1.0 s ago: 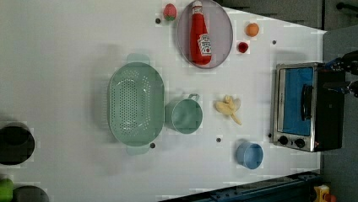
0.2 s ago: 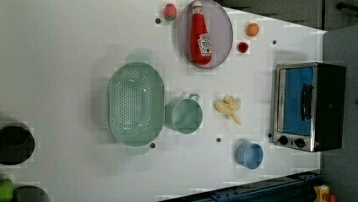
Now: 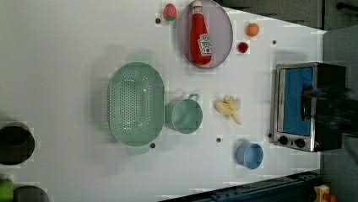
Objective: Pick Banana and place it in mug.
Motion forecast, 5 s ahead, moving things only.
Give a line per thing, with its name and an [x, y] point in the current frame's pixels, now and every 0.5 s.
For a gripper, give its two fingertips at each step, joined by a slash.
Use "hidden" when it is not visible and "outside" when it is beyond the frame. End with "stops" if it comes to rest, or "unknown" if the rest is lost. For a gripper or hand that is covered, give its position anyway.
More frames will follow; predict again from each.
peeled yellow banana: [228, 108] [228, 108] [228, 108] [228, 111] [230, 109] [248, 108] [302, 110] [270, 127] [234, 123] [197, 120] [186, 119]
black two-finger gripper: [304, 93]/[312, 117] [250, 105]/[264, 124] [229, 98]/[241, 115] [223, 104]/[234, 116] [228, 103]/[235, 112] [248, 102]/[254, 112] [304, 102]/[313, 115] [270, 116]/[282, 130] [235, 114]/[244, 127] [201, 112]/[205, 124] [190, 107]/[200, 129]

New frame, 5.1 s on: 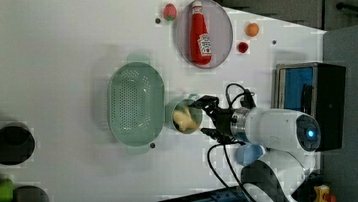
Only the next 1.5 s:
peeled yellow banana: [185, 119] [186, 112] stops
black two-finger gripper: [189, 105]/[200, 130] [214, 104]/[228, 131] [299, 90]/[311, 120] outside

